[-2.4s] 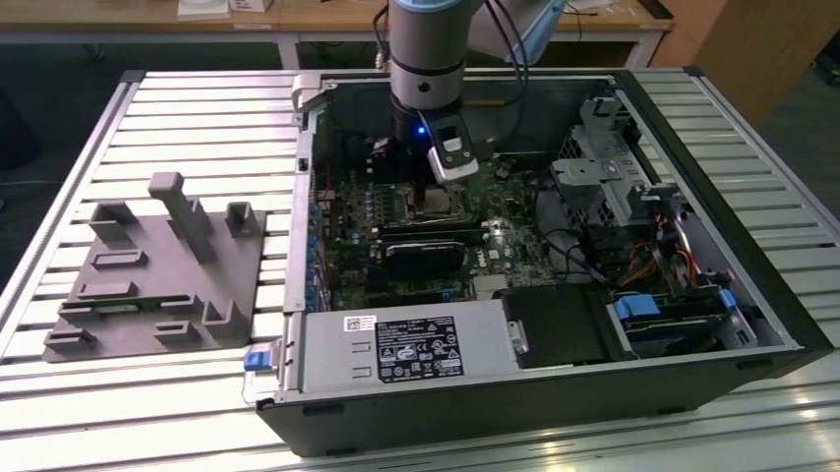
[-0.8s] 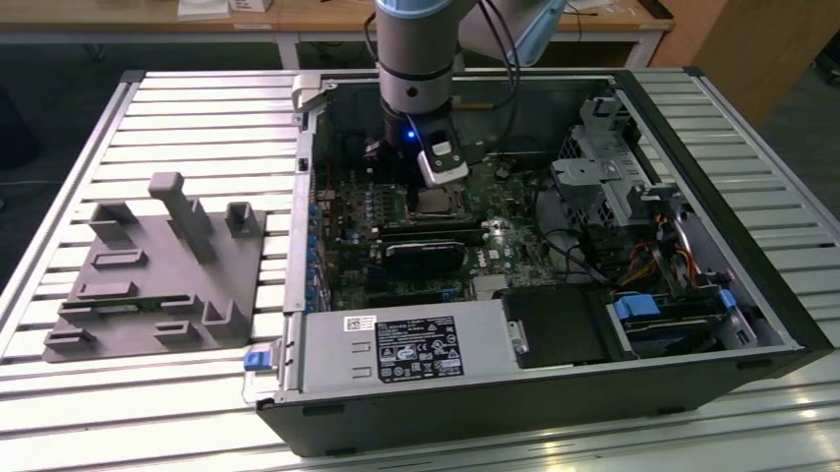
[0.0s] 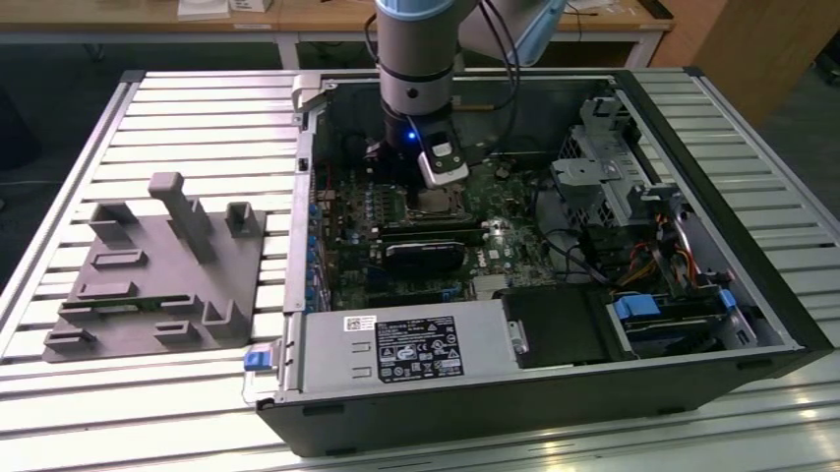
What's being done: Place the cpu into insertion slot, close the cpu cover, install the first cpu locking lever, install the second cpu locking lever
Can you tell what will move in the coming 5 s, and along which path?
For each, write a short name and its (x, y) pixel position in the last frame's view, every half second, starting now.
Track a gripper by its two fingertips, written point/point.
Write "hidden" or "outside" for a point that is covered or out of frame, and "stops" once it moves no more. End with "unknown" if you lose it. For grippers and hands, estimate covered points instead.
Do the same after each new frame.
gripper: (416, 207)/(416, 207) (418, 207)/(418, 207) (419, 207)/(418, 207) (419, 204)/(418, 204) (419, 202)/(419, 202) (425, 201)/(425, 201) (434, 201)/(434, 201) (435, 199)/(434, 199) (435, 194)/(435, 194) stops

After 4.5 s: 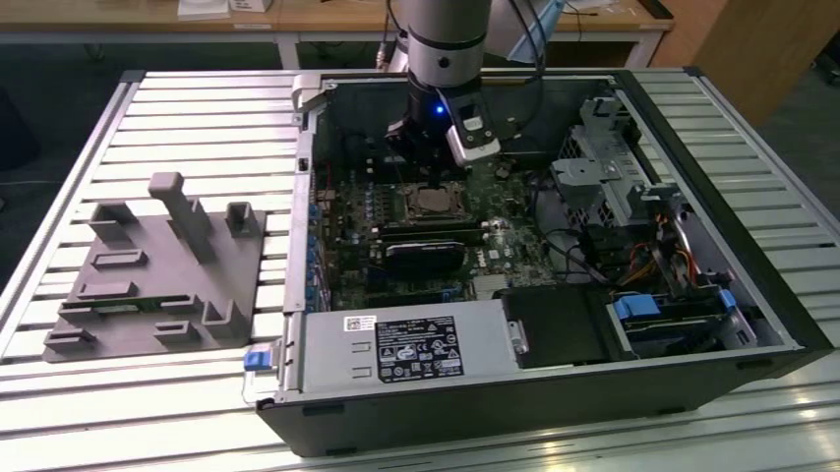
gripper: (436, 191)/(436, 191) (436, 190)/(436, 190) (436, 190)/(436, 190) (434, 190)/(433, 190) (431, 190)/(430, 190) (428, 190)/(427, 190) (426, 190)/(425, 190) (423, 191)/(423, 191) (418, 191)/(418, 191) stops

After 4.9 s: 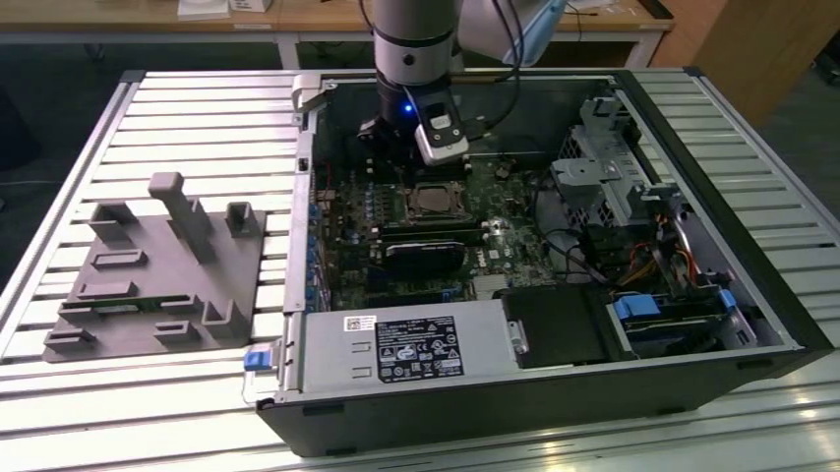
gripper: (413, 191)/(413, 191) (411, 191)/(411, 191) (409, 192)/(409, 191) (407, 192)/(407, 192) (405, 192)/(405, 192) (402, 192)/(401, 192) (400, 192)/(400, 192) (399, 192)/(398, 192) stops

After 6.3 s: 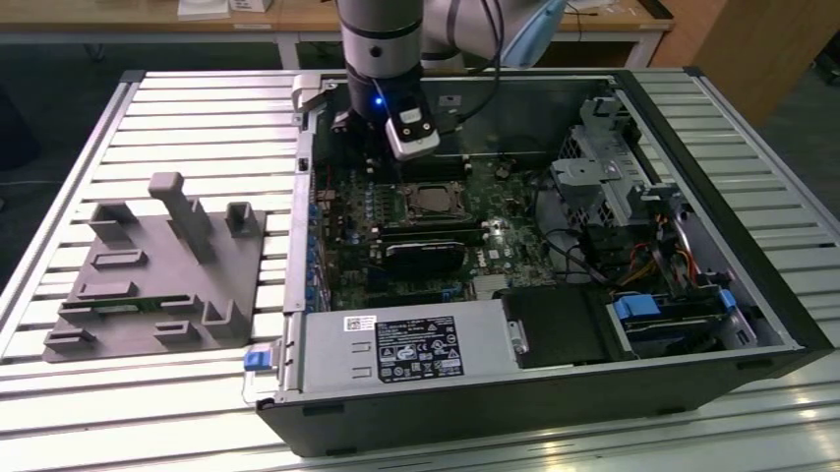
second metal CPU locking lever: (399, 169) (399, 169) (399, 169) (399, 169) (399, 169) (402, 167) (411, 169) (425, 174) stops
gripper: (393, 184)/(392, 184) (390, 181)/(389, 181) (388, 176)/(387, 176) (386, 168)/(385, 168) (385, 166)/(385, 166) (392, 166)/(391, 166) (402, 166)/(402, 166) (412, 165)/(411, 165) (413, 165)/(412, 165) (416, 166)/(416, 166) (421, 167)/(420, 167)

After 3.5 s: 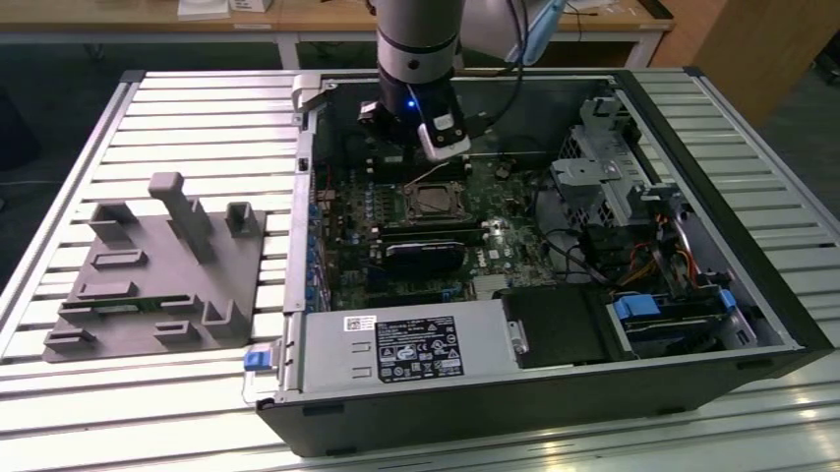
gripper: (412, 165)/(411, 165) (413, 165)/(412, 165) (416, 166)/(416, 166) (421, 167)/(420, 167) (422, 169)/(422, 169) (427, 171)/(427, 171) (431, 173)/(431, 172) (435, 174)/(434, 174) (436, 175)/(436, 175) (441, 176)/(441, 176) (443, 178)/(442, 178)

